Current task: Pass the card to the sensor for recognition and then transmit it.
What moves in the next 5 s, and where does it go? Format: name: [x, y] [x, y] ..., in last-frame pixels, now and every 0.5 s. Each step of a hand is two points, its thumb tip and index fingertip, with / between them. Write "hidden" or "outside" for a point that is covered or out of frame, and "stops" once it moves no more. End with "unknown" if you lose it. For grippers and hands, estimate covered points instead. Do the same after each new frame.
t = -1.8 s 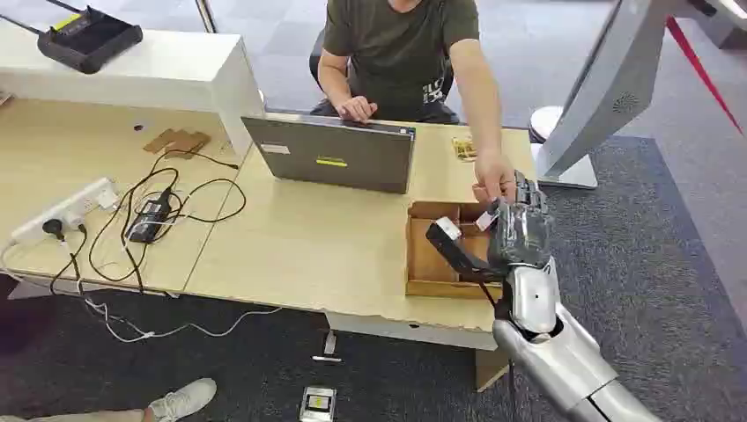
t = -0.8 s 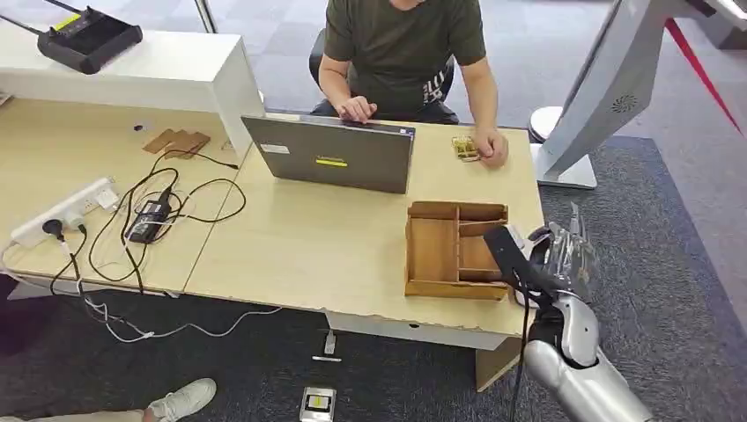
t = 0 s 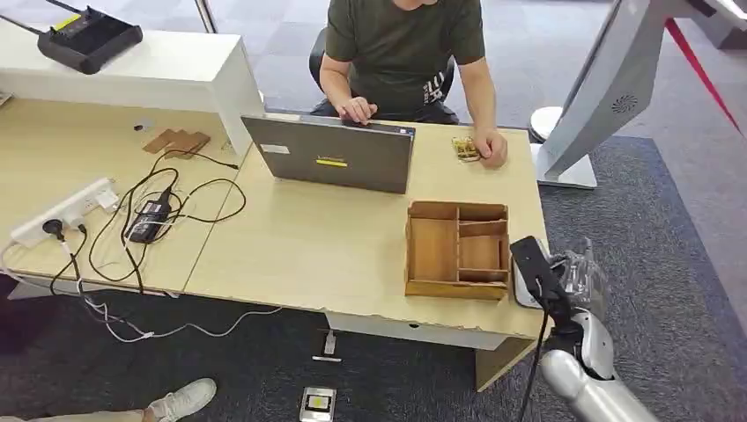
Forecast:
white printed card: hidden [521, 295] hidden hidden hidden hidden hidden [457, 123] [438, 138] stops
robot hand: [545, 263]/[565, 253] [538, 283]/[558, 275] [543, 273]/[560, 262] [517, 238]/[532, 223] [489, 206]/[503, 189] [465, 195]/[483, 169] [458, 205]/[482, 155] [452, 238]/[482, 166] [466, 294]/[483, 220] [472, 307]/[480, 239] [471, 304]/[479, 239]
human hand on the right: [476, 149]/[487, 157] [475, 149]/[486, 157] [475, 149]/[486, 159] [470, 134]/[480, 150] [463, 131]/[470, 154] [452, 169]/[447, 187] [457, 156]/[451, 166] [456, 114]/[462, 119] [434, 127]/[440, 133] [440, 127]/[454, 143] [446, 136]/[457, 152]

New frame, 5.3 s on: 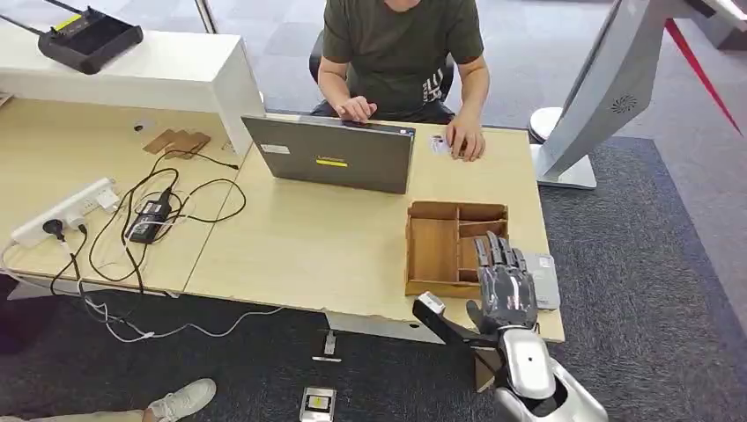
beige card: hidden hidden hidden hidden hidden hidden [477, 278] [471, 259] [462, 238] [465, 228] [466, 221]
robot hand: [469, 302]/[479, 239] [468, 302]/[482, 239] [469, 298]/[487, 238] [472, 300]/[490, 239] [470, 286]/[489, 252] [466, 277]/[486, 259] [469, 269]/[486, 246] [467, 243]/[478, 226] [456, 229]/[467, 211] [458, 224]/[472, 204] [459, 226]/[474, 199]
human hand on the right: [449, 143]/[455, 157] [449, 143]/[453, 157] [449, 143]/[453, 157] [449, 143]/[453, 157] [449, 143]/[453, 157] [449, 143]/[453, 157] [448, 143]/[453, 157] [449, 144]/[454, 157] [448, 156]/[454, 171] [440, 186]/[452, 208] [444, 205]/[452, 227]

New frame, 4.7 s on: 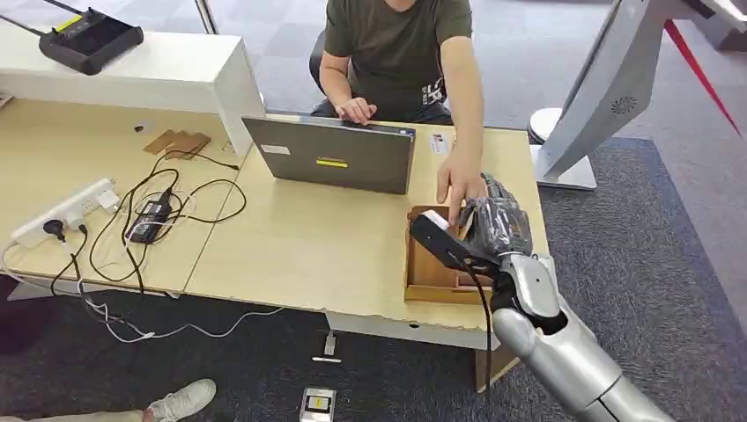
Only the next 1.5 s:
beige card: [466, 225] [466, 218] [470, 146] [446, 124]
robot hand: [459, 222]/[473, 202] [459, 228]/[476, 198] [496, 209]/[557, 167] [600, 312]/[643, 331]
human hand on the right: [440, 200]/[452, 225] [446, 208]/[453, 229] [464, 145]/[467, 153] [446, 120]/[449, 128]

